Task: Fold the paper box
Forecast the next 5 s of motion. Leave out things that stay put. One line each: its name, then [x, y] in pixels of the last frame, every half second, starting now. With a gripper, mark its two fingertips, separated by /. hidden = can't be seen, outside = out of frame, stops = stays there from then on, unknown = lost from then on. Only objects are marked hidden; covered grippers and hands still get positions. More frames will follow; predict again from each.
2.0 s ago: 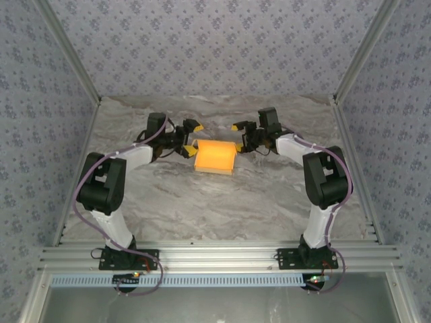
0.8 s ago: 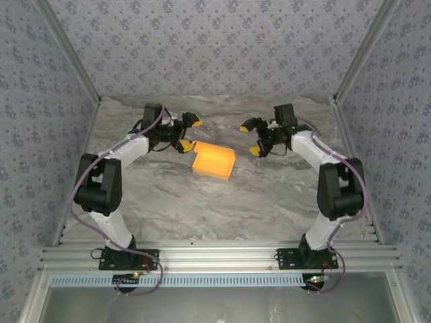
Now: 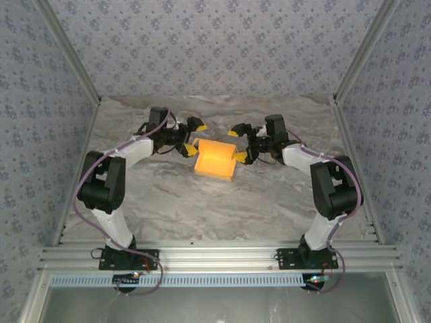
orange paper box: [215, 159] [216, 164] [216, 165] [215, 166] [215, 167] [216, 167] [217, 167] [217, 168] [216, 168] [216, 170] [219, 173]
robot's left gripper: [199, 148]/[206, 129] [197, 160]/[205, 141] [189, 166]/[200, 149] [187, 179]/[202, 166] [185, 185]/[200, 172] [185, 185]/[200, 172] [178, 169]/[194, 157] [183, 166]/[198, 160] [193, 170]/[202, 167] [203, 181]/[210, 177] [193, 189]/[204, 181]
robot's right gripper: [228, 134]/[234, 155] [228, 145]/[237, 163] [239, 147]/[251, 163] [235, 155]/[251, 166] [236, 165]/[255, 168] [232, 171]/[247, 172] [228, 165]/[242, 164] [231, 167]/[244, 163] [226, 167]/[237, 164] [224, 159]/[237, 159] [240, 149]/[254, 155]

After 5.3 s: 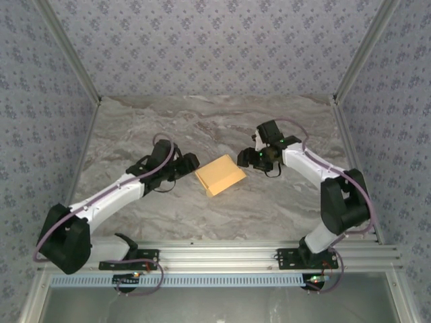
orange paper box: [220, 175] [220, 175] [221, 174] [223, 173] [224, 172] [220, 174] [214, 172] [212, 169] [210, 166] [213, 160] [215, 156]
robot's left gripper: [184, 170]/[196, 163] [190, 181]/[202, 179] [192, 178]/[204, 176] [198, 179]/[209, 175] [200, 176]/[205, 173] [199, 174]/[201, 172] [195, 172]/[196, 171] [192, 171]/[193, 170] [192, 170]/[193, 169] [191, 173]/[193, 172] [187, 173]/[190, 171]
robot's right gripper: [240, 164]/[253, 167] [237, 169]/[248, 171] [240, 176]/[247, 178] [240, 174]/[248, 182] [246, 159]/[256, 164] [243, 160]/[251, 166] [232, 163]/[242, 171] [227, 157]/[235, 166] [228, 158]/[236, 167] [230, 156]/[240, 163] [237, 137]/[250, 140]

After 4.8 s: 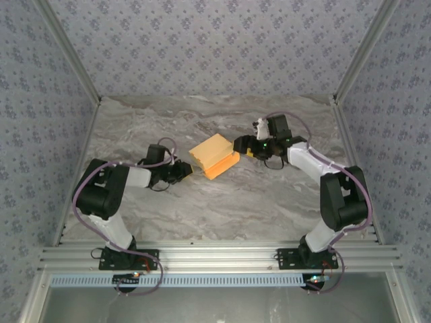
orange paper box: [215, 156] [215, 156] [215, 156] [216, 157] [214, 159] [207, 159] [197, 159] stops
robot's left gripper: [191, 173]/[193, 172] [181, 160]/[186, 156] [189, 155]/[195, 151] [192, 162]/[198, 159] [192, 163]/[195, 161] [188, 164]/[190, 163] [186, 168]/[188, 167] [184, 170]/[188, 167] [162, 155]/[177, 143] [178, 139]/[203, 136] [178, 147]/[203, 146]
robot's right gripper: [233, 148]/[245, 153] [233, 136]/[247, 138] [229, 139]/[241, 142] [228, 138]/[238, 143] [226, 143]/[235, 149] [225, 145]/[232, 152] [219, 147]/[227, 154] [218, 148]/[227, 155] [224, 140]/[235, 143] [231, 142]/[244, 144] [238, 147]/[252, 150]

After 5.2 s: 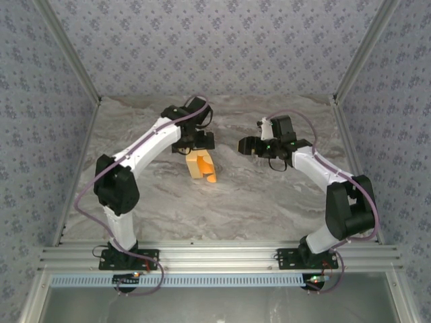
orange paper box: [199, 158] [198, 161] [199, 164] [207, 164] [216, 164] [223, 164] [226, 164] [228, 165] [234, 174] [232, 182] [232, 192]
robot's left gripper: [182, 150]/[207, 147] [188, 158]/[203, 154] [192, 162]/[200, 157] [196, 163]/[202, 155] [208, 164]/[213, 155] [216, 167]/[221, 158] [219, 166]/[224, 157] [215, 171]/[225, 152] [195, 172]/[207, 152] [188, 176]/[203, 161] [190, 172]/[208, 162]
robot's right gripper: [239, 147]/[252, 149] [239, 153]/[253, 155] [230, 164]/[243, 164] [229, 170]/[245, 161] [240, 189]/[255, 166] [225, 182]/[229, 159] [228, 174]/[230, 160] [233, 172]/[235, 161] [234, 179]/[234, 167] [235, 182]/[235, 170] [235, 186]/[235, 170]

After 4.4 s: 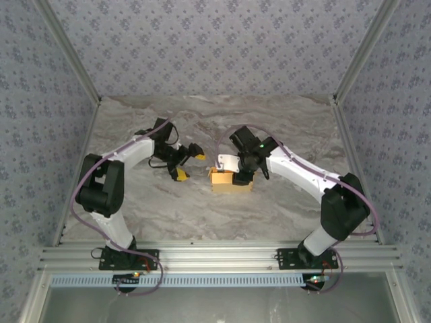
orange paper box: [232, 180] [232, 190] [232, 198] [231, 201] [233, 201] [237, 201] [237, 203] [236, 205] [236, 205] [235, 205] [234, 195]
robot's left gripper: [189, 177]/[204, 160] [189, 173]/[206, 161] [190, 170]/[208, 160] [187, 175]/[205, 168] [192, 197]/[209, 195] [198, 198]/[213, 196] [195, 191]/[210, 186] [208, 199]/[216, 196] [211, 197]/[216, 195] [212, 196]/[216, 195] [204, 195]/[213, 191]
robot's right gripper: [235, 181]/[236, 169] [235, 187]/[235, 171] [236, 189]/[235, 174] [238, 219]/[235, 201] [237, 190]/[248, 173] [256, 192]/[266, 197] [253, 197]/[260, 201] [251, 197]/[257, 201] [250, 189]/[260, 198] [243, 193]/[253, 202] [242, 190]/[247, 197]

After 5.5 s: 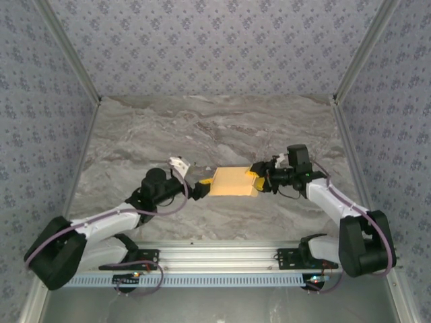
orange paper box: [234, 182] [241, 186] [242, 188] [241, 189] [239, 187] [238, 185] [237, 186] stops
robot's left gripper: [195, 165]/[211, 179] [211, 181]/[218, 207] [221, 181]/[226, 202] [223, 188]/[225, 200] [222, 185]/[224, 197] [218, 184]/[220, 196] stops
robot's right gripper: [246, 174]/[249, 182] [254, 178]/[257, 187] [252, 181]/[255, 191] [250, 181]/[254, 192] [251, 174]/[257, 190] [260, 172]/[268, 185] [250, 176]/[262, 179] [247, 179]/[257, 179] [247, 176]/[255, 176] [248, 178]/[255, 178] [247, 182]/[261, 173]

